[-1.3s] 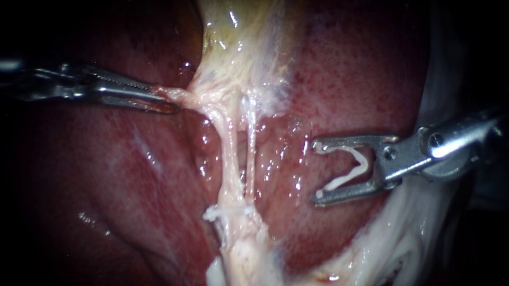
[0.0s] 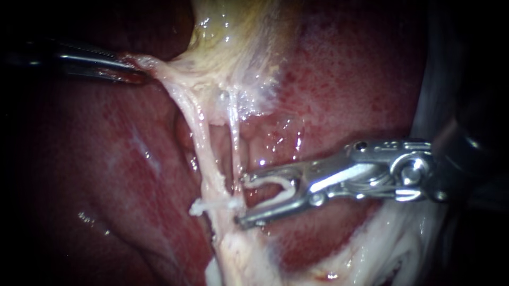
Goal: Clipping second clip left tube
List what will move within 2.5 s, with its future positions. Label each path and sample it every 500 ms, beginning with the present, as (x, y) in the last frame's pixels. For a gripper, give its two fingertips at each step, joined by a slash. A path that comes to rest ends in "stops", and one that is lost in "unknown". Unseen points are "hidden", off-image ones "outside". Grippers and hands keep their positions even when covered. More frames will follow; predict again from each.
white surgical clip: (268, 196) (251, 191) (248, 191) (232, 196) (215, 200) (199, 205)
right gripper: (242, 178)/(237, 223) (225, 175)/(221, 215) (224, 176)/(219, 215) (206, 181)/(201, 220) (188, 187)/(184, 225) (169, 193)/(167, 230)

